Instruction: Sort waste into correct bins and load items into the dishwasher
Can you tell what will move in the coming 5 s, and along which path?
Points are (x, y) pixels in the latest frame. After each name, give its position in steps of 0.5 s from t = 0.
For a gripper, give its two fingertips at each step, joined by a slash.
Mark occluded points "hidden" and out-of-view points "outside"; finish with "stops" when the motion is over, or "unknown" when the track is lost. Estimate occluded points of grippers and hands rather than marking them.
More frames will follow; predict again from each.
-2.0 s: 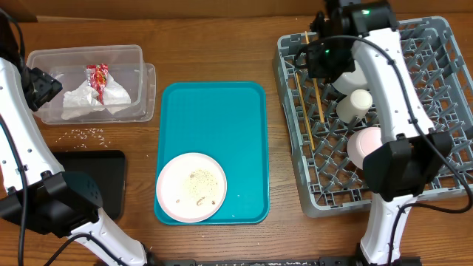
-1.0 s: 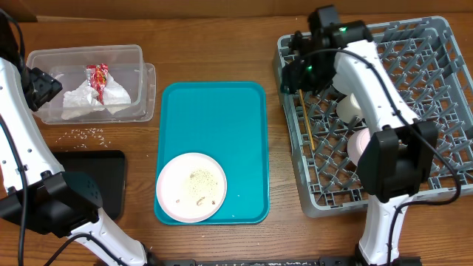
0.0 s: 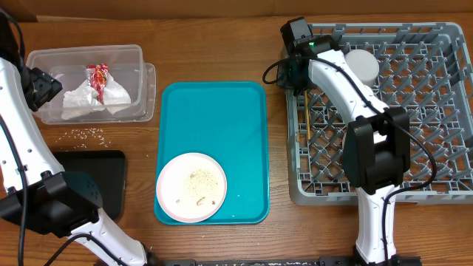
robot's left gripper: (12, 131)/(47, 101) (12, 131)/(47, 101) (12, 131)/(47, 101) (12, 131)/(47, 101) (25, 123)/(56, 91) (35, 120)/(64, 87) (35, 120)/(64, 87) (35, 120)/(64, 87) (35, 120)/(64, 87) (35, 120)/(64, 87) (59, 117)/(83, 82)
robot's right gripper: (289, 83)/(293, 83) (285, 84)/(302, 87) (244, 84)/(280, 85) (234, 97)/(272, 95) (335, 57)/(374, 75) stops

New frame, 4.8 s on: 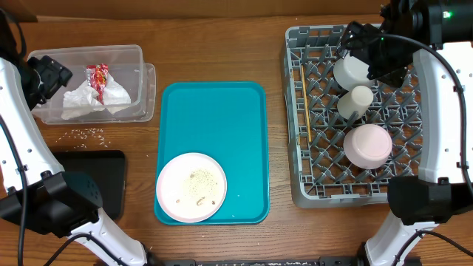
pink plate: (191, 188) (191, 188) (191, 188) (191, 188) (191, 188) (191, 188) (192, 187) (193, 187) (190, 184) (183, 180) (169, 167)
rice and food scraps: (201, 186) (201, 186) (201, 186) (201, 186) (201, 186) (201, 186) (202, 186) (203, 186) (200, 183) (193, 179) (179, 168)
robot's left gripper: (36, 118)/(64, 85) (125, 103)/(150, 78) (200, 136)/(233, 129) (206, 167)/(230, 159) (210, 163)/(231, 154) (211, 179)/(232, 169) (218, 175)/(231, 168) (222, 172)/(223, 172) (217, 171)/(217, 171) (213, 164)/(213, 164) (205, 151)/(205, 151)

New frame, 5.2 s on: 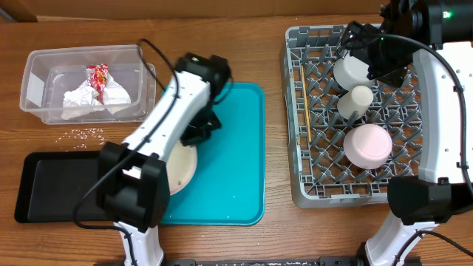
pink plate: (162, 162) (112, 157) (101, 160) (91, 161) (81, 163) (77, 163) (76, 166) (75, 167) (74, 162) (72, 157) (74, 148)
rice and food scraps: (172, 163) (122, 160) (106, 172) (93, 181) (89, 188) (86, 193) stops
robot's left gripper: (190, 145)/(190, 145) (134, 141)/(134, 141) (103, 140)/(103, 140) (96, 132)/(96, 132) (71, 135)/(71, 134) (60, 138)/(60, 137) (61, 137)/(61, 137) (62, 142)/(62, 142) (62, 147)/(62, 147) (59, 137)/(59, 137) (54, 124)/(54, 123)

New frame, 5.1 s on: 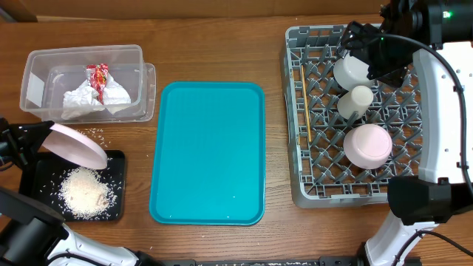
pink plate: (75, 146) (73, 154) (129, 132) (175, 128) (207, 149) (206, 151) stops
robot's left gripper: (54, 124)/(54, 123) (53, 131)/(53, 130) (114, 113)/(114, 113) (233, 120)/(233, 120) (230, 147)/(240, 148) (199, 125)/(234, 123) (137, 99)/(171, 86) (53, 123)/(82, 88) (43, 126)/(73, 91) (19, 121)/(51, 88) outside/(32, 94)

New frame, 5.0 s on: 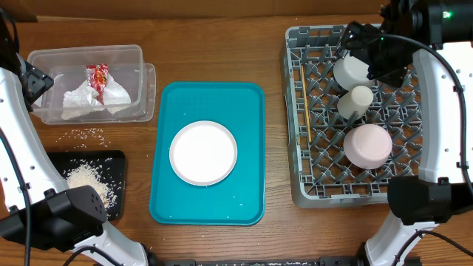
pink plate: (203, 153) (203, 153) (203, 153) (203, 153) (203, 153) (203, 153) (203, 153) (201, 153) (206, 130) (216, 89) (255, 56)
robot's right gripper: (336, 55)/(372, 74) (336, 55)/(373, 74) (336, 55)/(372, 74) (336, 55)/(372, 74) (333, 31)/(368, 50) (259, 56)/(293, 66) (229, 132)/(255, 128) (229, 149)/(243, 148) (230, 150)/(231, 150) (240, 99)/(240, 99) (303, 57)/(303, 57)

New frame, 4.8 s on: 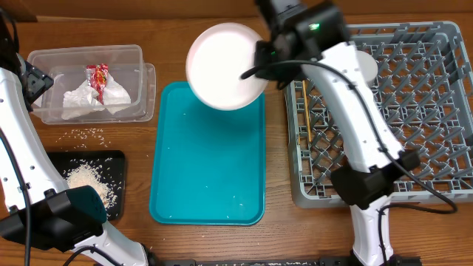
pink plate: (227, 66) (288, 45) (343, 26) (351, 32) (335, 42) (324, 51) (313, 58) stops
robot's right gripper: (269, 73)/(269, 73) (336, 47)/(336, 47) (385, 37)/(385, 37) (369, 53)/(370, 53) (354, 61)/(354, 61) (327, 75)/(340, 77) (317, 73)/(347, 79) (280, 52)/(313, 48) (280, 61)/(315, 43) (296, 62)/(316, 50) (313, 57)/(326, 52)

